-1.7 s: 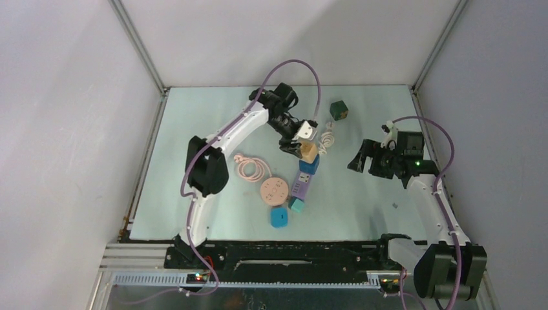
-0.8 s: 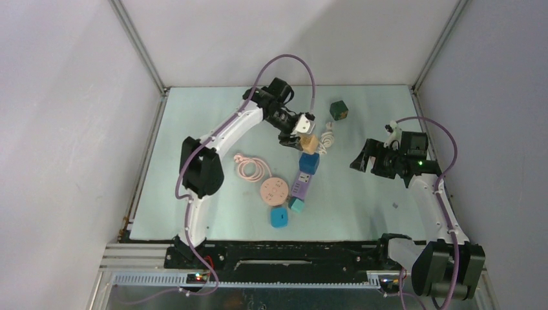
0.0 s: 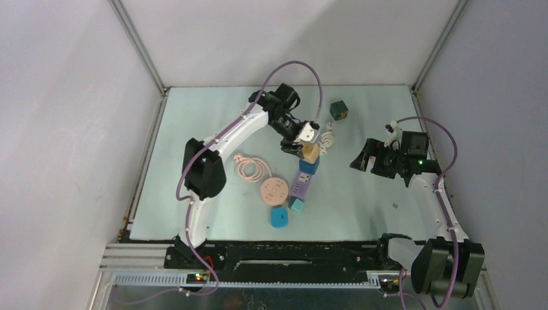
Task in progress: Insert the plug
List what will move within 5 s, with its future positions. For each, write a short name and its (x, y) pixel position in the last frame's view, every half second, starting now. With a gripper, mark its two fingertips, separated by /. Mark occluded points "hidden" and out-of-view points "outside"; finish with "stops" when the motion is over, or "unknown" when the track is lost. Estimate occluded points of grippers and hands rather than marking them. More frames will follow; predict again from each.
robot's left gripper: (312, 146)/(305, 158) (314, 148)/(307, 160) (314, 147)/(308, 160) (311, 147)/(306, 160) (309, 147)/(306, 160) (311, 149)/(306, 161) (311, 149)/(307, 161) (312, 149)/(308, 161) (311, 149)/(307, 161) (309, 141)/(310, 163) (286, 103)/(299, 127)
robot's right gripper: (352, 165)/(371, 170) (352, 164)/(371, 170) (353, 164)/(372, 170) (353, 163)/(372, 169) (353, 163)/(371, 169) (349, 162)/(366, 168) (332, 157)/(344, 169) (310, 144)/(318, 154) (311, 148)/(318, 155) (312, 147)/(318, 152) (315, 148)/(323, 152)

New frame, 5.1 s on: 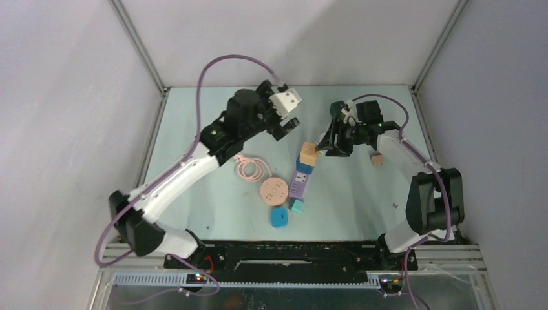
dark green cube plug: (339, 110) (339, 110) (339, 110) (339, 110) (338, 112) (342, 131) (344, 158) (344, 159) (343, 158) (340, 159) (334, 182)
robot's left gripper: (275, 97)/(292, 120) (244, 114)/(269, 126) (233, 126)/(258, 130) (248, 136)/(271, 140) (257, 135)/(277, 139) (260, 127)/(280, 130) (262, 126)/(281, 128) (254, 136)/(274, 140) (251, 143)/(270, 147) (251, 144)/(270, 148) (255, 155)/(273, 158)
robot's right gripper: (316, 149)/(325, 154) (341, 114)/(359, 121) (348, 115)/(367, 125) (333, 95)/(351, 103) (332, 103)/(343, 107) (338, 123)/(349, 126) (334, 146)/(352, 149) (335, 152)/(358, 151) (336, 165)/(350, 164) (332, 160)/(346, 160) (325, 194)/(339, 195)

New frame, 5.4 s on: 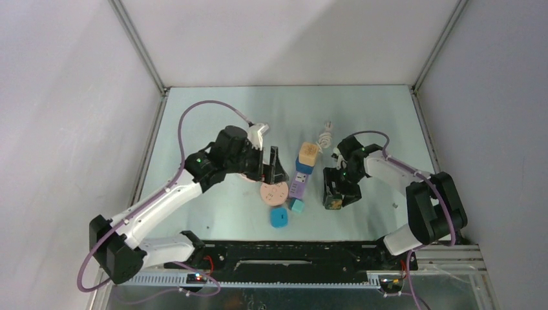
dark green cube plug: (333, 200) (326, 201) (321, 202) (321, 203) (321, 202) (322, 200) hidden hidden hidden (324, 142) (319, 144)
robot's left gripper: (269, 172)/(288, 177) (274, 174)/(293, 179) (286, 193)/(306, 200) (320, 188)/(340, 203) (315, 200)/(327, 209) (310, 177)/(322, 190) (298, 168)/(306, 184) (301, 165)/(307, 182) (301, 160)/(308, 177) (288, 120)/(307, 147) (306, 132)/(317, 164)
robot's right gripper: (324, 203)/(342, 205) (313, 202)/(331, 206) (330, 185)/(348, 192) (361, 175)/(383, 187) (360, 177)/(382, 189) (354, 168)/(375, 178) (322, 167)/(336, 172) (305, 166)/(316, 173) (307, 163)/(312, 167) (325, 140)/(327, 143) (322, 140)/(321, 141)

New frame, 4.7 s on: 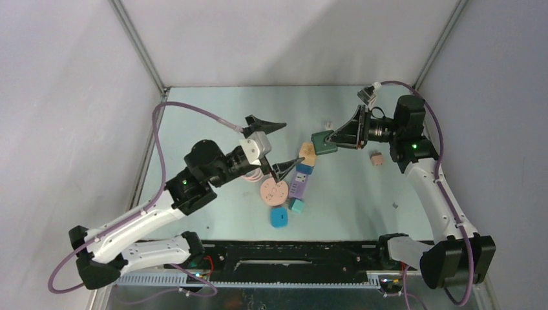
tan cube adapter: (308, 154) (308, 154) (308, 154) (308, 154) (308, 154) (308, 154) (308, 154) (308, 154) (307, 157) (303, 166) (302, 166)
dark green cube plug: (324, 142) (318, 144) (318, 143) (310, 144) (271, 143) (261, 127) (281, 133) (289, 138) (283, 133) (283, 131) (292, 147)
dark blue cube adapter: (305, 165) (305, 165) (305, 165) (305, 165) (305, 165) (305, 165) (305, 165) (305, 165) (304, 168) (300, 176) (300, 176)
purple power strip: (301, 182) (301, 182) (301, 182) (301, 182) (301, 182) (301, 182) (301, 182) (301, 182) (299, 185) (295, 194) (295, 194)
white coiled cord: (325, 136) (325, 136) (325, 136) (325, 136) (325, 138) (325, 138) (325, 138) (325, 138) (325, 138) hidden (319, 146)
small teal plug: (296, 205) (296, 205) (296, 205) (296, 205) (296, 205) (296, 205) (296, 205) (296, 205) (295, 208) (293, 219) (293, 220)
robot's left gripper: (288, 125)/(304, 155) (312, 132)/(322, 161) (314, 125)/(326, 154) (314, 135)/(321, 154) (268, 138)/(280, 153) (253, 129)/(268, 130) (276, 142)/(291, 137) (282, 145)/(298, 143) (274, 137)/(291, 136) (274, 136)/(291, 136) (284, 152)/(301, 154)
robot's right gripper: (326, 139)/(326, 141) (320, 142)/(319, 142) (319, 141)/(318, 141) (318, 143)/(317, 144) (334, 140)/(344, 145) (345, 159)/(366, 165) (350, 165)/(373, 170) (340, 164)/(360, 170) (310, 141)/(324, 145) (295, 154)/(303, 157) (329, 135)/(343, 140)

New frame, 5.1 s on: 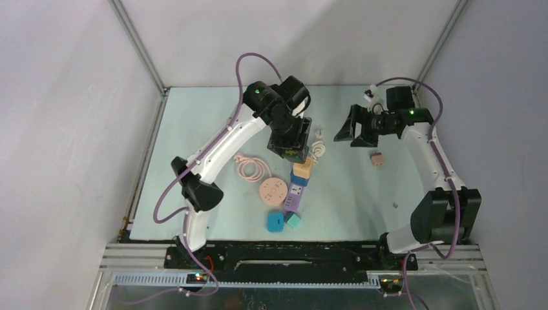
dark green cube plug: (295, 152) (289, 152) (276, 144) (275, 145) (278, 158) (258, 164) (260, 167) (268, 158) (259, 162) (253, 173) (255, 174)
robot's left gripper: (287, 156)/(303, 158) (282, 154)/(299, 156) (263, 153)/(278, 157) (267, 139)/(282, 146) (274, 157)/(286, 167) (256, 161)/(265, 175) (263, 164)/(270, 179) (273, 159)/(280, 163) (267, 165)/(268, 162) (267, 176)/(265, 181) (261, 175)/(261, 184)
robot's right gripper: (335, 140)/(350, 145) (336, 153)/(352, 158) (333, 150)/(348, 155) (329, 147)/(343, 152) (328, 147)/(342, 152) (327, 148)/(340, 152) (326, 148)/(340, 151) (327, 147)/(340, 149) (323, 152)/(336, 153) stops

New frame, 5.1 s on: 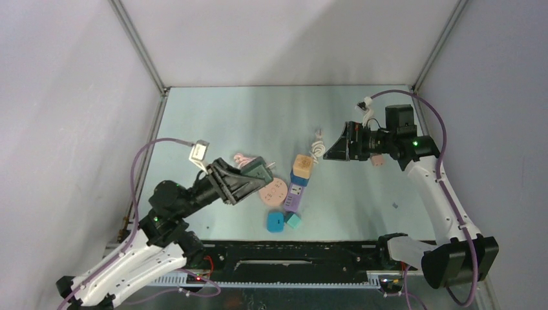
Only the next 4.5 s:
tan cube adapter: (302, 166) (302, 166) (302, 166) (302, 166) (302, 166) (305, 166) (321, 162) (332, 159) stops
dark green cube plug: (257, 173) (272, 173) (271, 180) (270, 186) (267, 188) (267, 188) (271, 188) (279, 186) (296, 181) (307, 177)
dark blue cube adapter: (300, 176) (300, 176) (300, 176) (300, 176) (300, 176) (302, 176) (316, 171) (326, 168) stops
purple power strip: (295, 194) (295, 194) (295, 194) (295, 194) (295, 194) (296, 193) (304, 185) (311, 179) stops
white coiled cord: (319, 146) (319, 146) (319, 146) (319, 146) hidden (319, 146) hidden hidden hidden (330, 135)
robot's left gripper: (265, 174)/(266, 178) (278, 182)/(278, 169) (280, 191)/(277, 176) (274, 193)/(270, 179) (273, 194)/(269, 180) (272, 193)/(268, 179) (273, 194)/(270, 180) (288, 189)/(286, 174) (308, 182)/(307, 168) (315, 183)/(312, 171)
robot's right gripper: (324, 156)/(337, 156) (323, 156)/(336, 157) (311, 167)/(327, 166) (299, 170)/(316, 160) (294, 178)/(308, 163) (295, 173)/(305, 162) (307, 163)/(321, 157) (319, 162)/(339, 158) (329, 141)/(350, 142) (333, 146)/(352, 149)

